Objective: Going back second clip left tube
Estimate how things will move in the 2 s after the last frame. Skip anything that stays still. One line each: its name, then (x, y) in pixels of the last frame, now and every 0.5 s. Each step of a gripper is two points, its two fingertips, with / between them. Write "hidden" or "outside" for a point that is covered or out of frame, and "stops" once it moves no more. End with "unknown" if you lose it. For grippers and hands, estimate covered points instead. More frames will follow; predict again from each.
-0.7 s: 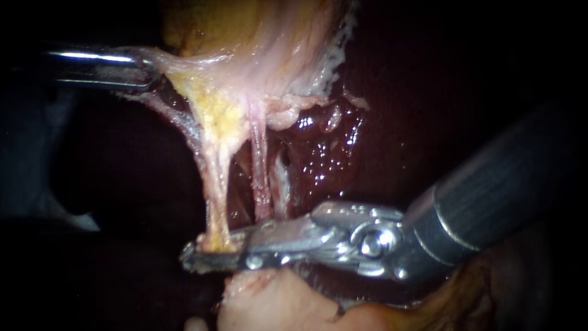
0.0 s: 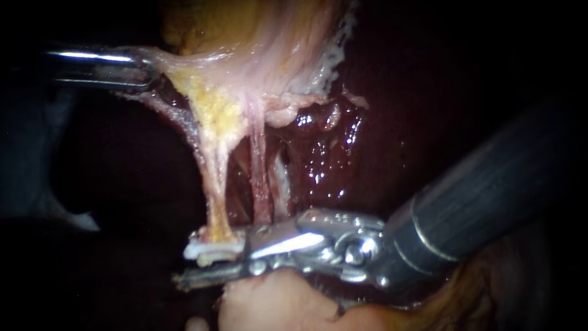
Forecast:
white surgical clip: (214, 248) (224, 225) (225, 224) (228, 225) (236, 226)
gallbladder with attached tubes: (246, 66) (246, 64) (246, 64) (250, 66) (259, 69)
left gripper: (157, 66)/(152, 83) (157, 65)/(152, 82) (157, 65)/(152, 82) (167, 71)/(161, 87) (188, 85)/(182, 101)
right gripper: (194, 236)/(175, 280) (234, 204)/(223, 254) (299, 184)/(295, 241) (343, 167)/(343, 225) (347, 166)/(347, 225)

